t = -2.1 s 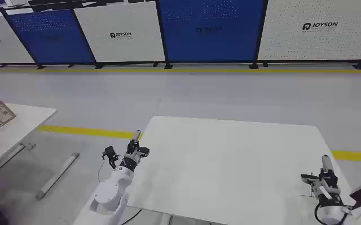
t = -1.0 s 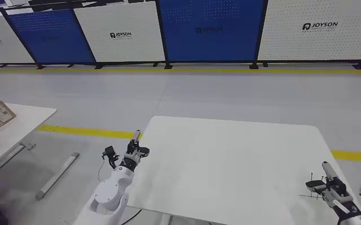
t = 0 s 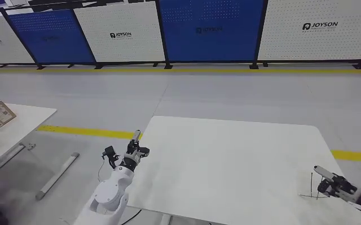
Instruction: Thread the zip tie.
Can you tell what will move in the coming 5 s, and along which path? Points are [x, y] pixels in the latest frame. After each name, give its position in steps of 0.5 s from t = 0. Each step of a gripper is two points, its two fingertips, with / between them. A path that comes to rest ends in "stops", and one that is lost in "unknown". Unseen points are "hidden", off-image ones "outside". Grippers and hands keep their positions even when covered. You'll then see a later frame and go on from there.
robot's right gripper: [316, 167]/[319, 184] [317, 171]/[331, 184] [309, 180]/[333, 189] [308, 180]/[332, 189] [301, 184]/[333, 195] [302, 185]/[334, 196] [320, 195]/[353, 208] [318, 194]/[346, 207] [315, 183]/[343, 206] stops

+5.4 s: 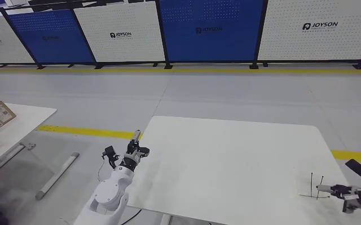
black zip tie: [314, 197] [314, 197] [314, 197] [315, 197] [320, 193] [319, 191] [312, 179] [293, 162] [279, 169] [266, 174] [260, 176]
robot's right gripper: [317, 185]/[345, 207] [322, 191]/[334, 201] [323, 192]/[332, 199] [328, 196]/[328, 196] [333, 193]/[333, 193] [334, 192]/[335, 192] [331, 179]/[331, 179] [301, 156]/[301, 156] [301, 156]/[302, 156] [269, 171]/[269, 171] [261, 175]/[261, 175]

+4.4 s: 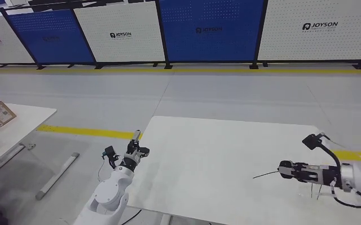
black zip tie: [267, 174] [261, 176] [255, 178] [249, 180] [241, 167] [233, 154] [228, 153] [223, 152] [217, 154] [215, 157] [215, 158]
robot's right gripper: [277, 169]/[277, 169] [261, 175]/[261, 175] [258, 173]/[258, 173] [257, 174]/[257, 174] [242, 151]/[242, 151] [241, 151]/[242, 151] [236, 149]/[236, 149] [233, 144]/[234, 144] [222, 151]/[223, 151] [220, 153]/[220, 153] [222, 154]/[222, 154]

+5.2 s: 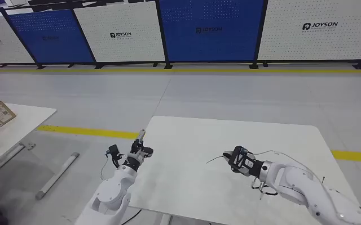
black zip tie: [215, 158] [215, 156] [214, 154] [212, 153] [209, 154] [208, 155] stops
robot's left gripper: [149, 147]/[143, 128] [175, 167]/[178, 144] [181, 168]/[180, 143] [188, 174]/[186, 147] [193, 170]/[185, 141] [198, 170]/[192, 140] [209, 169]/[202, 138] [208, 166]/[201, 138] [209, 153]/[209, 151] [211, 160]/[207, 145] [211, 155]/[209, 146]
robot's right gripper: [222, 154]/[223, 154] [222, 154]/[223, 154] [220, 152]/[221, 151] [218, 150]/[218, 150] [214, 152]/[214, 152] stops

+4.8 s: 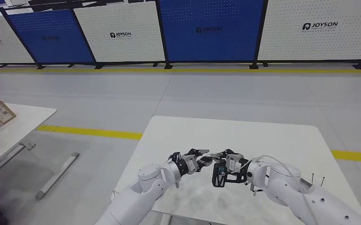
robot's left gripper: [211, 155]/[209, 147] [210, 151]/[210, 151] [208, 151]/[208, 151] [206, 149]/[206, 148] [202, 146]/[202, 146] [203, 150]/[203, 149] [204, 151]/[204, 151] [205, 151]/[205, 151] [206, 153]/[206, 152] [206, 151]/[206, 151] [205, 150]/[205, 150]
robot's right gripper: [211, 153]/[211, 153] [211, 153]/[211, 153] [215, 164]/[222, 139] [222, 174]/[237, 141] [221, 172]/[239, 141] [221, 162]/[237, 147] [219, 161]/[232, 151] [219, 155]/[228, 156] [218, 153]/[225, 158] [218, 157]/[222, 165] [217, 155]/[222, 163]

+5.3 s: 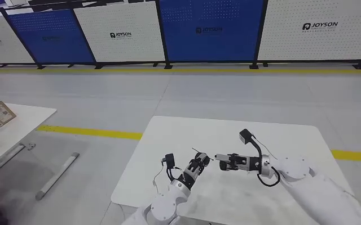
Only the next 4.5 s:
black zip tie: [203, 154] [204, 155] [204, 155] [205, 155] [206, 157] [208, 158] [207, 159] stops
robot's left gripper: [206, 151]/[206, 151] [207, 152]/[207, 152] [207, 152]/[207, 152] [207, 153]/[207, 153] [207, 153]/[208, 153] [205, 162]/[206, 147] [203, 160]/[203, 145] [205, 163]/[207, 149] [207, 157]/[208, 153] [207, 155]/[207, 155]
robot's right gripper: [216, 155]/[220, 163] [213, 158]/[216, 163] [213, 160]/[213, 161] [213, 161]/[213, 161] [213, 161]/[213, 161] [215, 162]/[215, 162] [215, 165]/[215, 165] stops

